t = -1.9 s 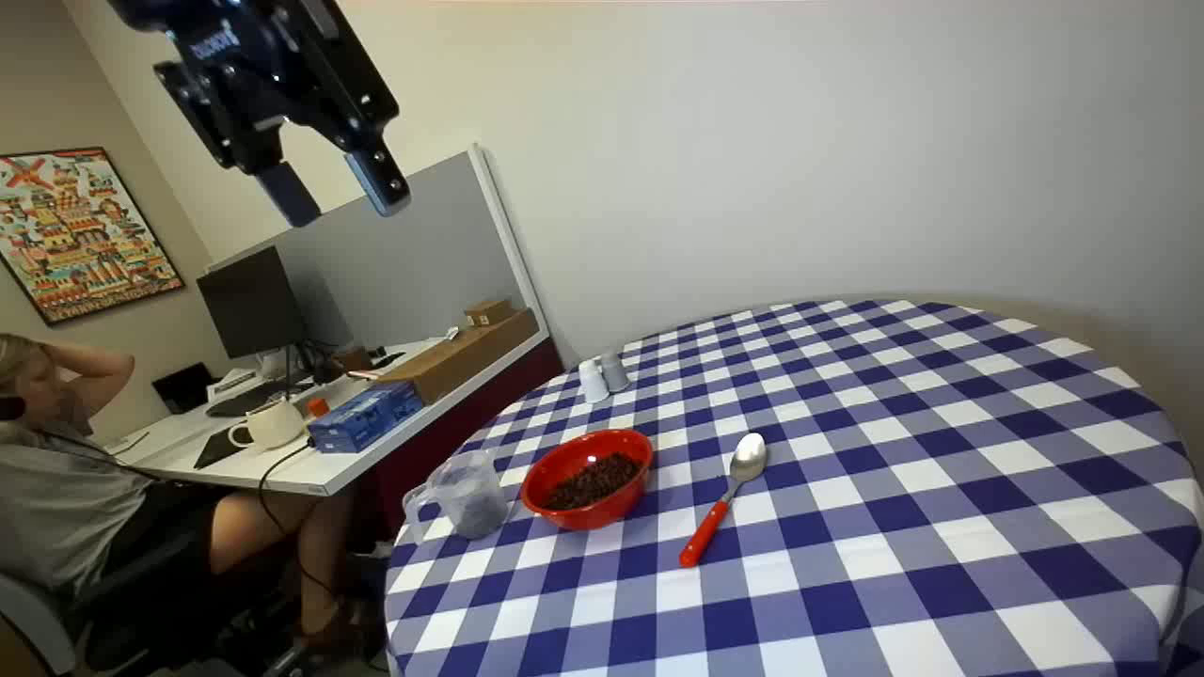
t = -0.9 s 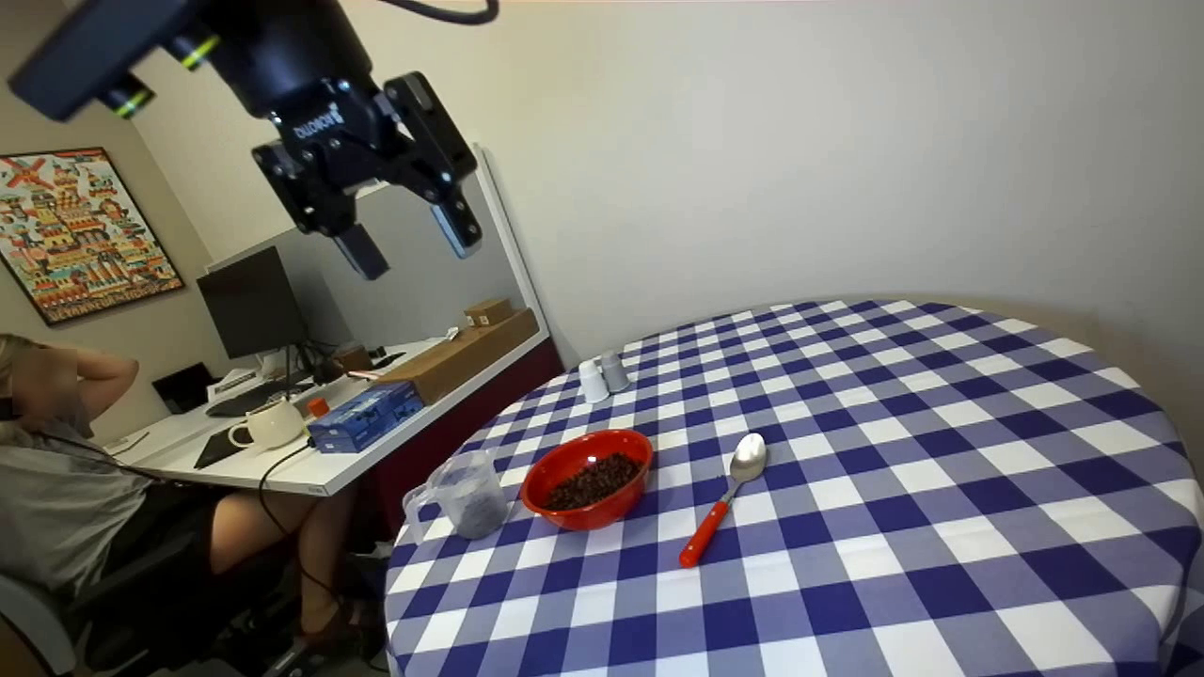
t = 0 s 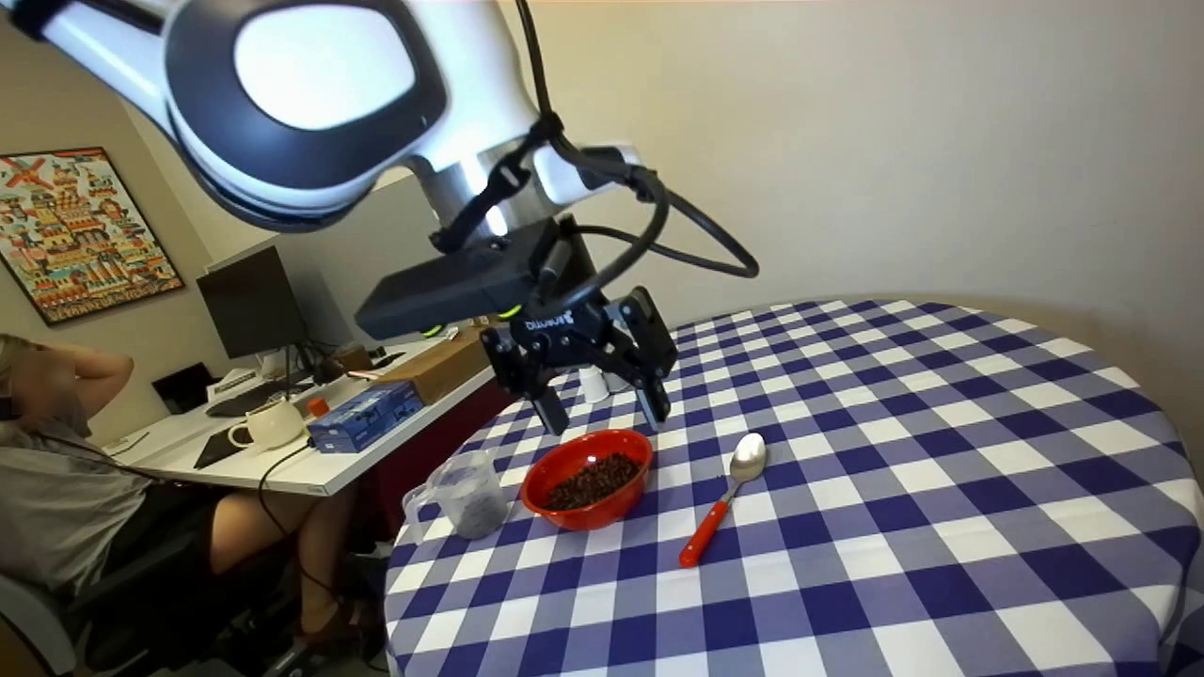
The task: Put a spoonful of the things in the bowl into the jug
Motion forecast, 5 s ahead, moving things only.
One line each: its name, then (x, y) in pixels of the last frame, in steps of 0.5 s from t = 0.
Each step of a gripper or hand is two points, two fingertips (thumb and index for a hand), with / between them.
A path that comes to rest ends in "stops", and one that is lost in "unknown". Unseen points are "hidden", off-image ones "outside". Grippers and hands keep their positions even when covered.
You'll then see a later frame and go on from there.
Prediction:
spoon with red handle: (726, 495) (726, 495) (726, 495) (726, 495) (726, 495) (728, 496) (719, 480) (703, 407) (659, 364) (603, 368) (568, 382)
hand on the left: outside outside outside outside outside outside outside outside (72, 367)/(66, 355) (72, 382)/(66, 367) (75, 391)/(70, 374)
gripper: (657, 423)/(566, 430) (695, 458)/(612, 461) (738, 499)/(655, 497) (742, 535)/(661, 528) (725, 557)/(670, 549) (706, 565)/(689, 562) (696, 553)/(679, 550) (711, 458)/(694, 460) (693, 394)/(677, 400) (645, 383)/(631, 390) (629, 382)/(617, 390)

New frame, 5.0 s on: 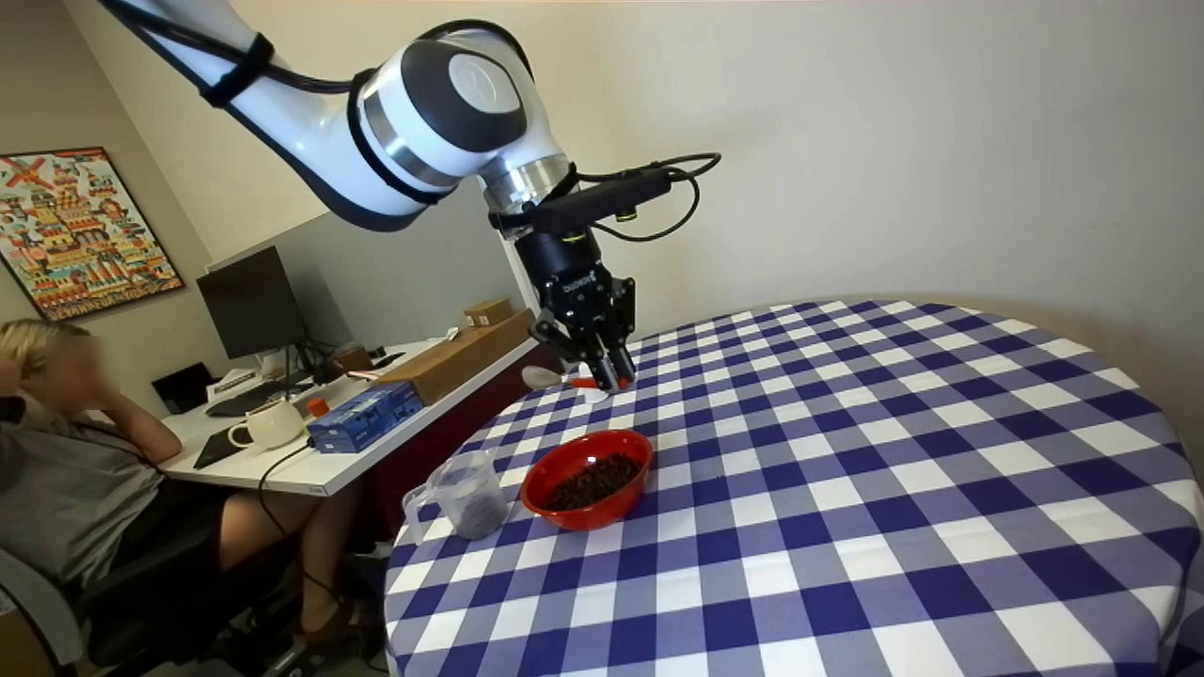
spoon with red handle: (568, 382) (569, 393) (589, 391) (581, 381) (573, 371) (568, 361) (592, 365) (615, 374) (629, 397) (625, 418) (613, 420)
hand on the right: (13, 372)/(15, 354) outside (6, 401)/(2, 384) stops
gripper: (629, 382)/(617, 390) (646, 363)/(639, 372) (657, 335)/(657, 344) (636, 278)/(641, 284) (599, 270)/(606, 275) (591, 290)/(599, 296) (611, 293)/(619, 298) (630, 294)/(639, 300) (645, 315)/(653, 321) (639, 340)/(647, 348) (622, 349)/(630, 359)

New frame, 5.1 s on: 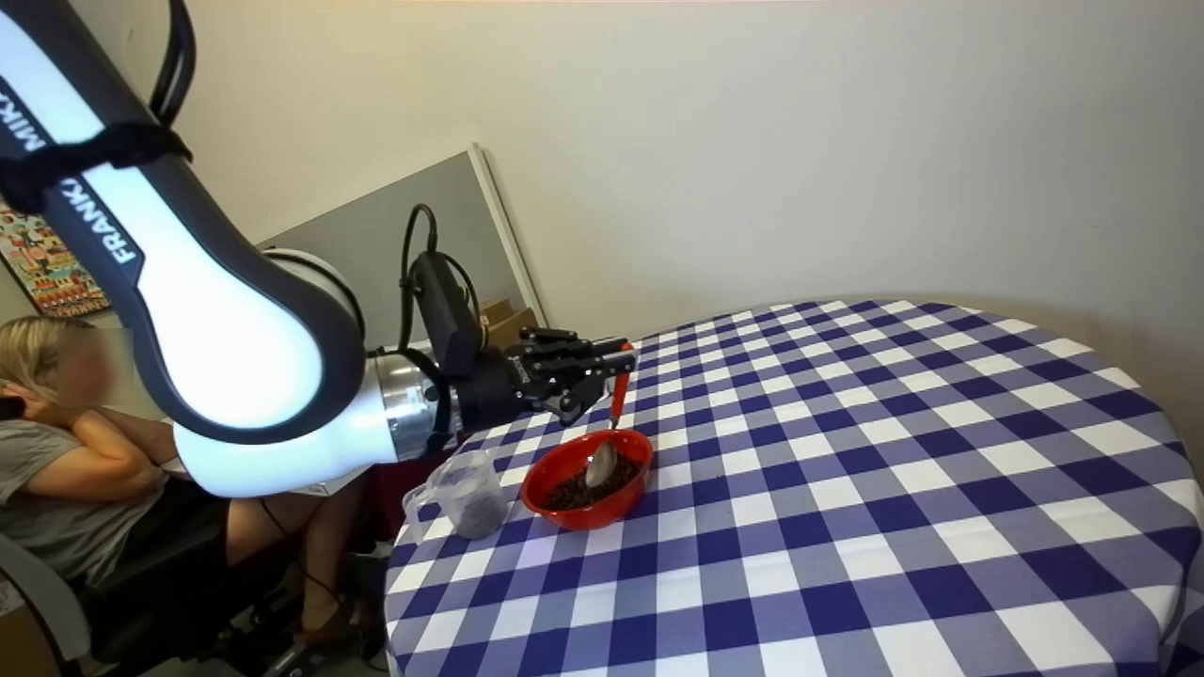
spoon with red handle: (611, 419) (618, 420) (657, 436) (700, 449) (712, 463) (708, 478) (697, 489) (679, 492) (659, 493) (638, 495) (618, 495)
red bowl of coffee beans: (589, 480) (590, 480) (609, 481) (650, 488) (672, 491) (683, 492) (683, 495) (668, 495) (652, 495) (636, 496) (624, 496)
hand on the right: (9, 402)/(2, 385) (9, 402)/(2, 385) (9, 402)/(2, 385) (119, 407)/(126, 404) (168, 417)/(180, 417) (185, 430)/(198, 427) (200, 440)/(214, 434) stops
gripper: (621, 348)/(629, 358) (619, 350)/(628, 360) (658, 373)/(669, 384) (721, 394)/(732, 409) (750, 432)/(758, 451) (758, 456)/(762, 478) (732, 482)/(731, 504) (713, 490)/(708, 511) (699, 500)/(690, 520) (673, 510)/(661, 528) (655, 512)/(641, 528)

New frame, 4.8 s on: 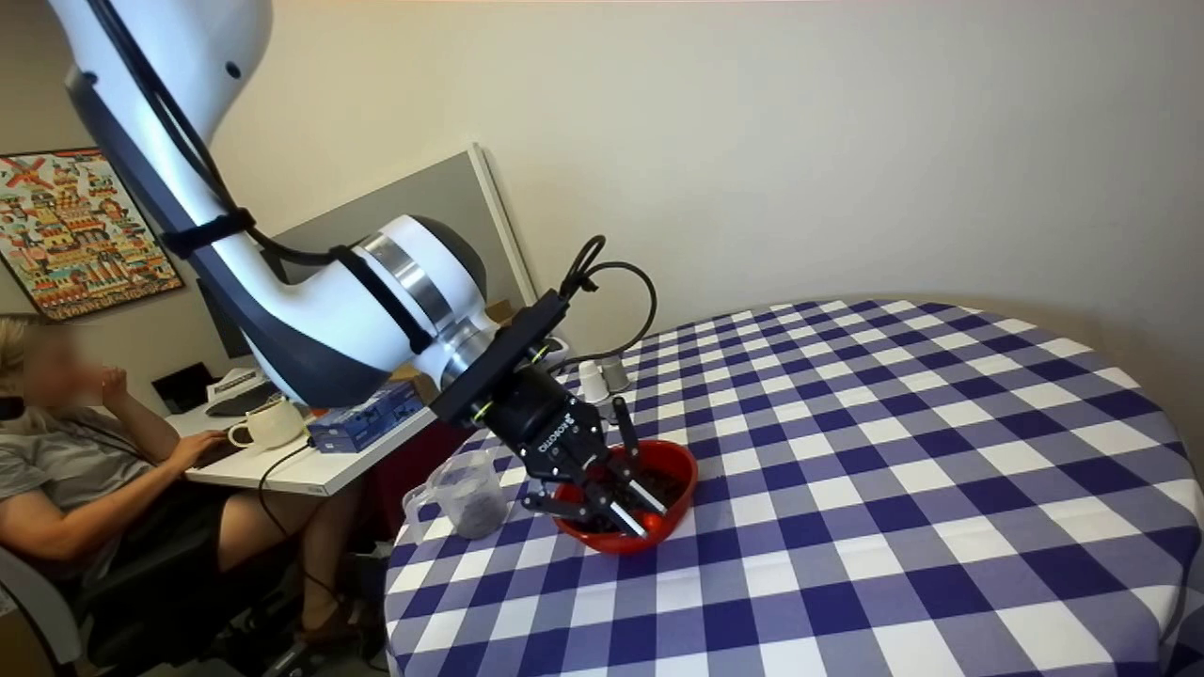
spoon with red handle: (625, 496) (608, 493) (593, 488) (590, 480) (596, 471) (599, 464) (604, 456) (599, 452) (580, 456) (541, 461) (510, 450)
gripper: (661, 512)/(648, 530) (647, 511)/(632, 526) (630, 520)/(613, 533) (628, 520)/(611, 532) (640, 520)/(621, 531) (635, 512)/(616, 522) (643, 502)/(623, 511) (645, 502)/(624, 513) (620, 503)/(598, 513) (569, 507)/(548, 519) (537, 489)/(517, 502)

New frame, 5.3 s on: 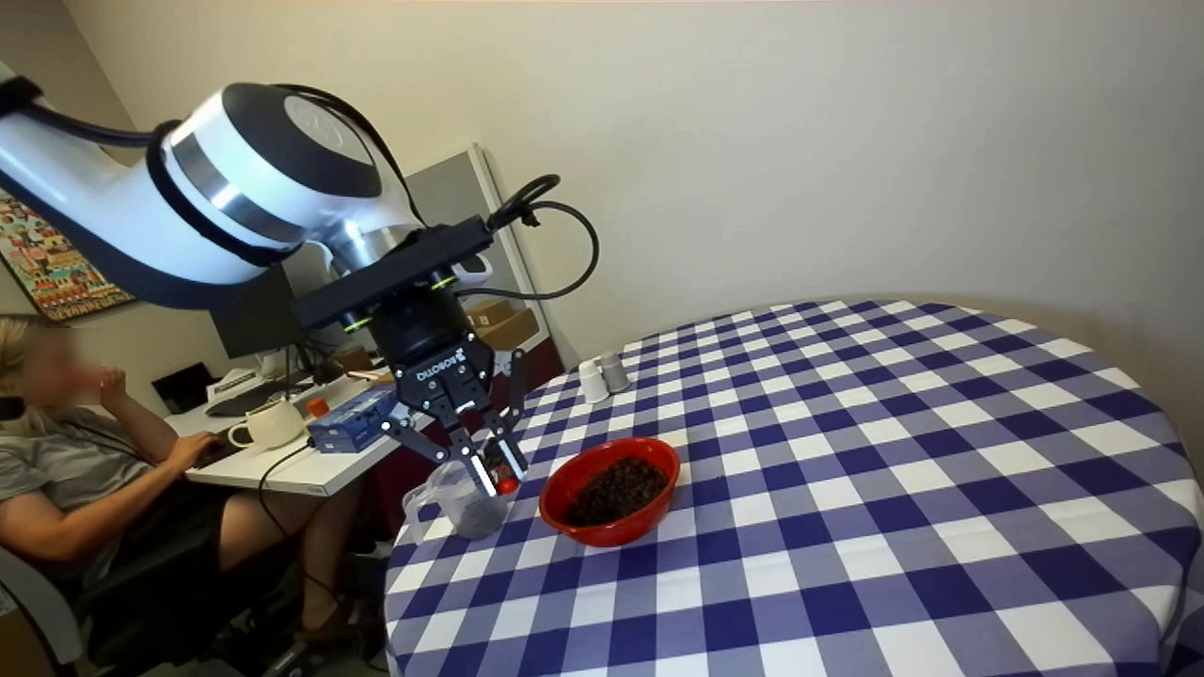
spoon with red handle: (497, 440) (477, 434) (463, 431) (455, 431) (449, 439) (450, 445) (462, 443) (469, 438) (476, 433) stops
gripper: (524, 479)/(504, 491) (500, 471)/(482, 484) (485, 466)/(467, 478) (476, 467)/(458, 479) (468, 477)/(451, 489) (469, 482)/(453, 494) (485, 471)/(470, 483) (499, 453)/(485, 466) (506, 442)/(495, 457) (511, 434)/(502, 449) (516, 425)/(508, 441)

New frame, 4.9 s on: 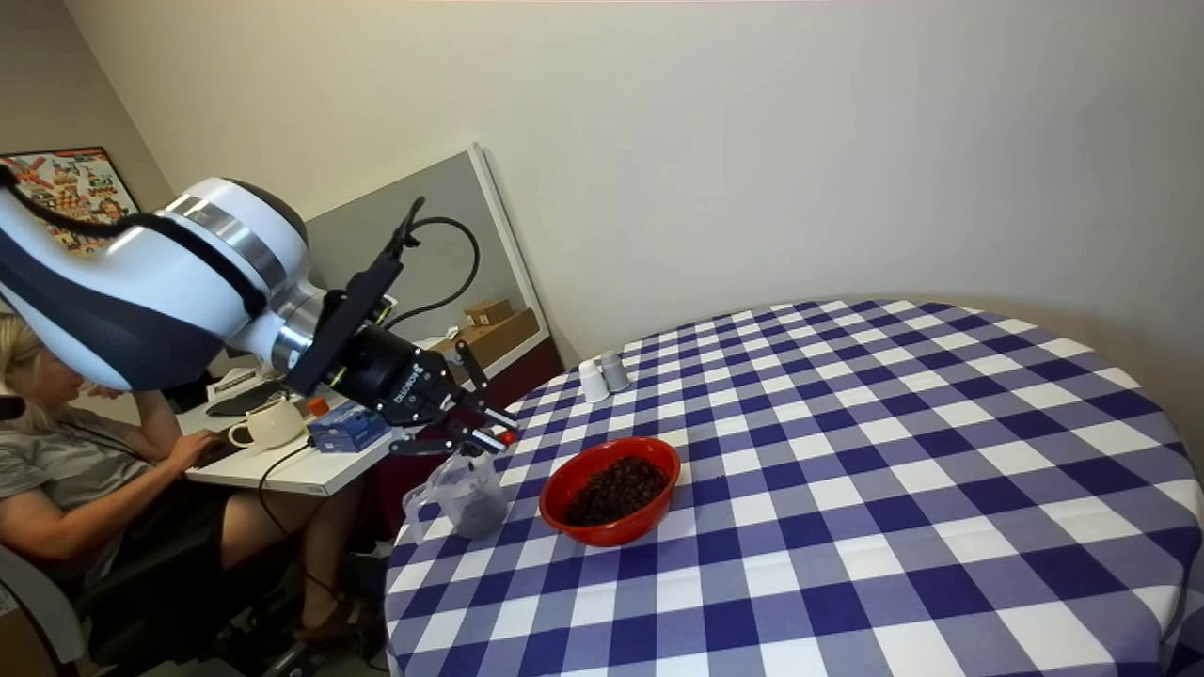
spoon with red handle: (480, 431) (483, 424) (484, 420) (485, 417) (487, 422) (506, 404) (613, 328) (702, 367) (718, 460) (732, 536) (751, 564)
gripper: (515, 428)/(507, 444) (521, 411)/(515, 427) (524, 397)/(519, 413) (525, 385)/(522, 401) (526, 389)/(524, 405) (545, 402)/(539, 419) (635, 337)/(625, 353) (734, 385)/(718, 398) (683, 534)/(664, 535) (702, 619)/(682, 613) (741, 655)/(690, 642)

